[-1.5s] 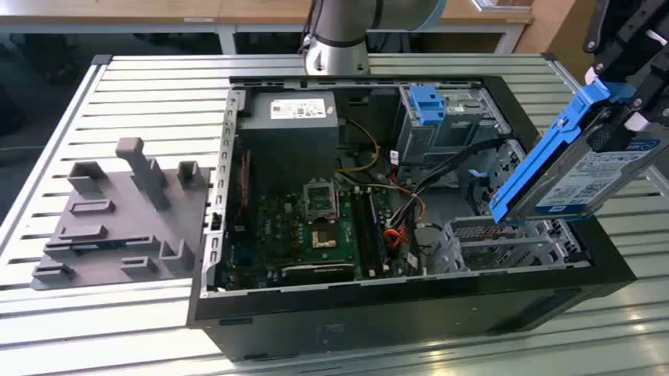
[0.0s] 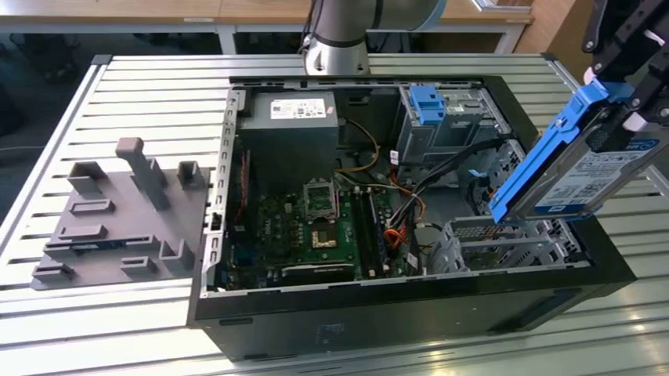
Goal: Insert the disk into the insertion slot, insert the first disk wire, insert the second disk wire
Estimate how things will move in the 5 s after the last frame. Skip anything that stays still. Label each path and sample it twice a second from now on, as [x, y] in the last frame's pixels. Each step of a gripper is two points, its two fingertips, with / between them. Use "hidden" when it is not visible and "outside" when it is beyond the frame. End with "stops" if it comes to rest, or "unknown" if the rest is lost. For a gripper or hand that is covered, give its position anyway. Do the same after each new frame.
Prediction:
hard disk in blue caddy: [581, 164] [576, 167] [571, 169] [567, 171] [563, 172] [560, 174] [556, 176] [553, 178] [548, 180] [544, 182] [540, 183]
gripper: [579, 119]/[599, 143] [572, 121]/[591, 145] [567, 126]/[586, 150] [563, 128]/[582, 152] [558, 129]/[576, 153] [554, 132]/[572, 155] [550, 135]/[567, 158] [545, 138]/[561, 161] [540, 141]/[556, 165] [534, 143]/[549, 167] [530, 145]/[544, 169]

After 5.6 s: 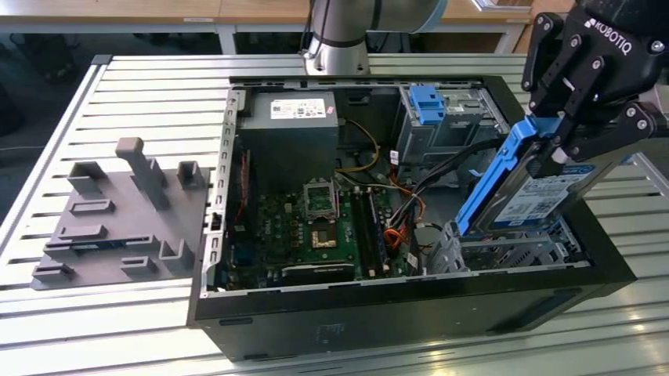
hard disk in blue caddy: [536, 185] [534, 186] [533, 188] [531, 190] [530, 192] [528, 194] [526, 196] [525, 198] [523, 200] stops
gripper: [525, 148]/[539, 171] [523, 150]/[537, 173] [521, 153]/[535, 175] [519, 155]/[533, 178] [518, 157]/[531, 180] [516, 160]/[529, 183] [514, 163]/[527, 185] [512, 166]/[524, 189] [510, 169]/[522, 191] [509, 171]/[521, 193] [507, 173]/[519, 196]

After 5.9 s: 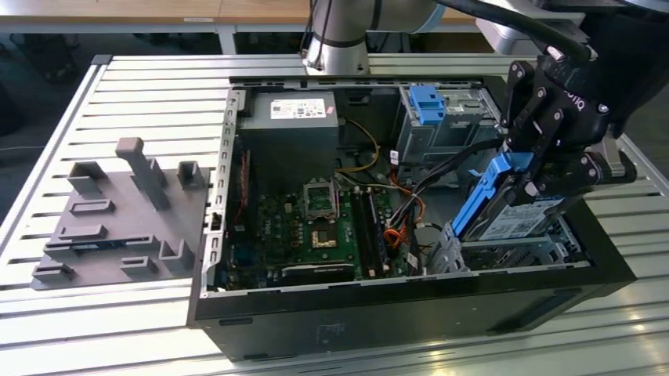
hard disk in blue caddy: [518, 205] [517, 206] [516, 207] [515, 208] [514, 209] [512, 211] [512, 212] [511, 214] [509, 215] stops
gripper: [505, 177]/[516, 199] [503, 179]/[515, 201] [502, 180]/[514, 202] [502, 182]/[513, 204] [500, 184]/[511, 206] [498, 187]/[509, 209] [497, 188]/[508, 210] [496, 191]/[506, 213] [494, 193]/[504, 215] [492, 197]/[502, 218] [490, 200]/[500, 221]

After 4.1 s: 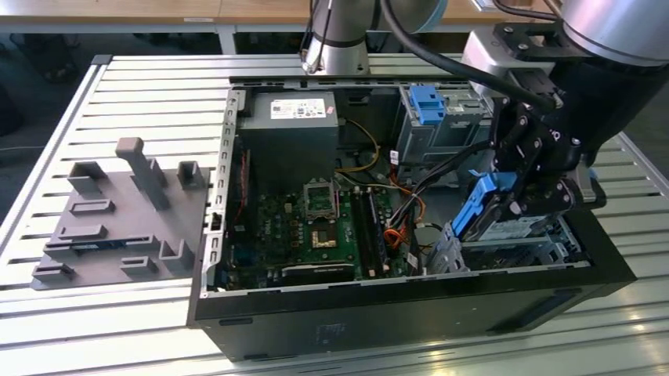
hard disk in blue caddy: [509, 215] [507, 217] [505, 219] [504, 220] [502, 222] [495, 232] [487, 244] stops
gripper: [493, 194]/[504, 216] [491, 197]/[502, 219] [490, 200]/[500, 222] [488, 203]/[498, 224] [487, 205]/[496, 226] [485, 207]/[495, 228] [482, 203]/[496, 235] [481, 206]/[495, 236] [483, 214]/[490, 230] [486, 222]/[487, 224] [487, 222]/[488, 223]

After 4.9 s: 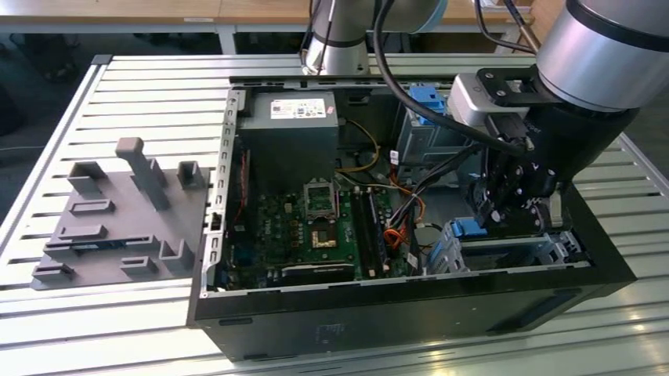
gripper: [487, 222]/[487, 223] [488, 222]/[489, 223] [490, 222]/[490, 223] [494, 222]/[494, 222] [499, 222]/[499, 222] [508, 221]/[508, 221] [512, 219]/[512, 220] [516, 213]/[516, 213] [519, 210]/[519, 211] [520, 205]/[521, 206] [518, 199]/[519, 199]

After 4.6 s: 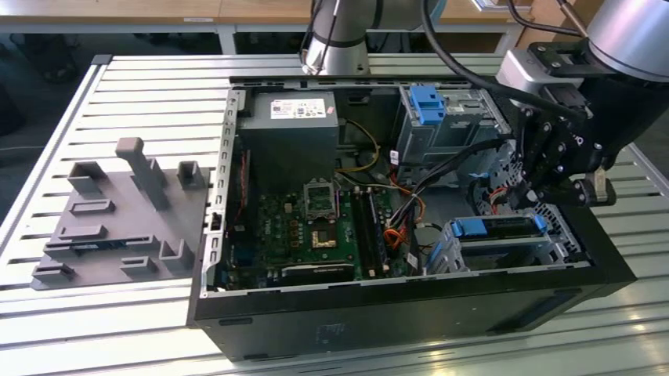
gripper: [520, 204]/[520, 205] [518, 197]/[518, 198] [517, 194]/[518, 194] [518, 192]/[518, 193] [517, 189]/[519, 194] [515, 184]/[520, 195] [514, 182]/[518, 192] [513, 183]/[517, 193] [512, 183]/[518, 198] [513, 185]/[518, 199] [515, 190]/[517, 194]

